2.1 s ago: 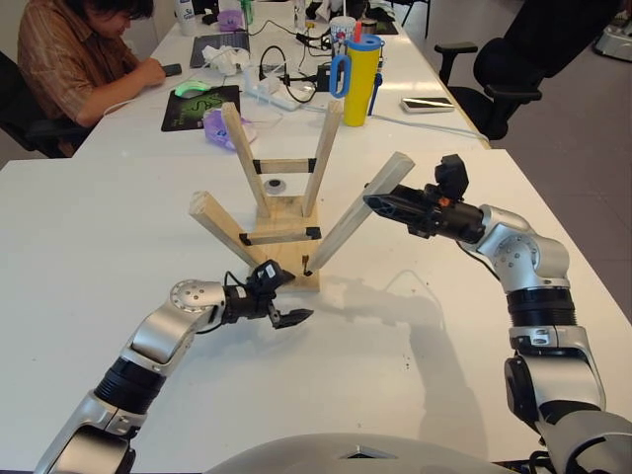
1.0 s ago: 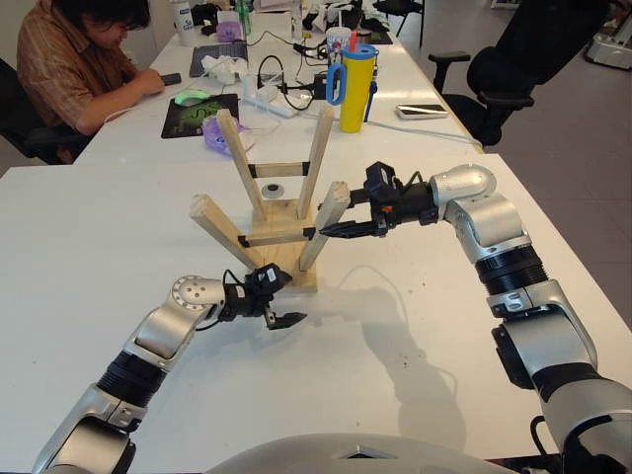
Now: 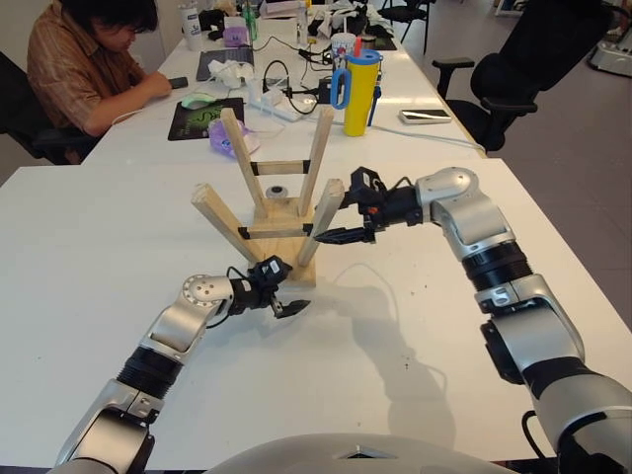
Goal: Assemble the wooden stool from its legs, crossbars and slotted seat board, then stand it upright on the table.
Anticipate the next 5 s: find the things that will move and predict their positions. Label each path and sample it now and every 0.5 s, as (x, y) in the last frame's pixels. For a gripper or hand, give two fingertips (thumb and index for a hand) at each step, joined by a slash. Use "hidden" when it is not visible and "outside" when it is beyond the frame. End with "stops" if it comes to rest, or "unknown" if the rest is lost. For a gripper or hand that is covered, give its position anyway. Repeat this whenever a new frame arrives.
wooden stool: (278, 210) (276, 210) (274, 211) (274, 207) (273, 207) (274, 205) (275, 205) (280, 224) (302, 240) stops
wooden stool leg: (320, 222) (319, 222) (315, 223) (321, 220) (320, 219) (323, 216) (324, 216) (282, 259) (260, 274) stops
left gripper: (292, 269)/(311, 301) (291, 264)/(310, 295) (288, 264)/(308, 295) (236, 283)/(263, 312) (149, 223)/(198, 227) (160, 202)/(212, 216) (186, 271)/(221, 298) (210, 265)/(243, 291) (194, 269)/(233, 287) (211, 287)/(244, 317) (229, 289)/(256, 324)
right gripper: (313, 238)/(319, 205) (372, 89)/(380, 71) (281, 134)/(296, 126) (401, 111)/(415, 109) (412, 164)/(420, 165) (330, 217)/(336, 212) (338, 172)/(342, 168) (288, 246)/(290, 236) (281, 259)/(285, 255) (397, 254)/(400, 251) (375, 260)/(379, 256)
human hand on the left: (168, 82)/(171, 87) (165, 82)/(168, 87) (163, 86)/(166, 91) (161, 72)/(164, 77) (158, 70)/(161, 75) (161, 68)/(165, 73) (165, 67)/(168, 72) (165, 67)/(168, 72) (169, 68)/(175, 76) (97, 100)/(97, 114) outside

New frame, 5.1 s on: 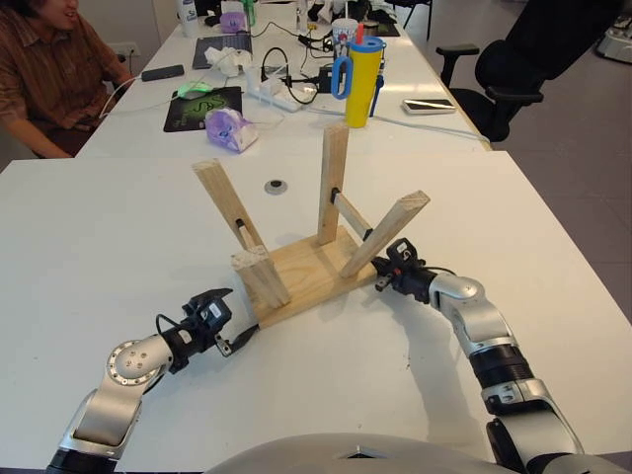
wooden stool: (305, 243) (290, 211) (299, 197) (305, 203) (295, 209) (284, 215) (295, 202) (283, 176) (227, 141) (214, 158) (216, 158)
wooden stool leg: (261, 276) (228, 234) (249, 171) (263, 155) (246, 171) (230, 186) (237, 177) (238, 176) (222, 200) (214, 214) (216, 214)
left gripper: (233, 289)/(259, 325) (226, 270)/(256, 299) (225, 207)/(265, 238) (227, 190)/(268, 221) (228, 220)/(262, 246) (229, 251)/(256, 271) (249, 241)/(270, 254) (239, 198)/(252, 211) (174, 121)/(179, 144) (145, 146)/(158, 177) (219, 236)/(226, 244)
right gripper: (370, 261)/(374, 257) (375, 220)/(379, 217) (385, 217)/(389, 213) (390, 234)/(395, 229) (390, 240)/(394, 236) (390, 246)/(394, 243) (395, 252)/(397, 248) (392, 255)/(393, 249) (374, 254)/(375, 245) stops

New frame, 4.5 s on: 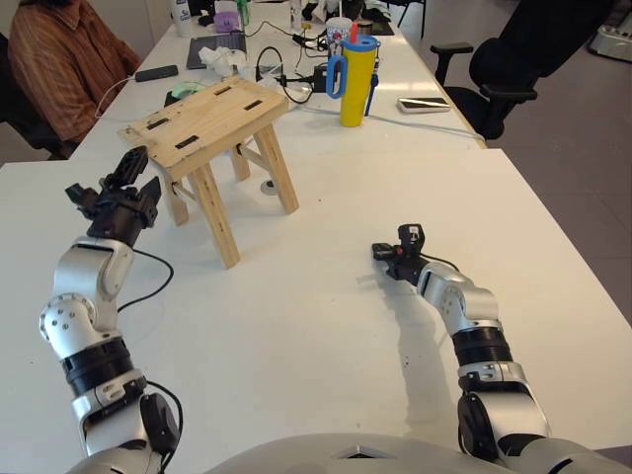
wooden stool: (214, 158) (216, 158) (209, 147) (195, 128) stops
wooden stool leg: (214, 214) (216, 214) (196, 197) (161, 169) stops
left gripper: (145, 146)/(158, 177) (219, 236)/(226, 244) (204, 232)/(216, 241) (130, 165)/(154, 191) (213, 155)/(249, 159) (222, 147)/(261, 149) (235, 126)/(274, 129) (241, 130)/(278, 132) (246, 134)/(283, 135) stops
right gripper: (372, 254)/(373, 245) (372, 254)/(373, 245) (366, 252)/(367, 244) (354, 250)/(355, 242) (354, 189)/(357, 184) (349, 189)/(353, 185) (358, 187)/(363, 184) (373, 180)/(377, 177) (387, 174)/(391, 171) (392, 170)/(397, 167) (385, 171)/(390, 168)

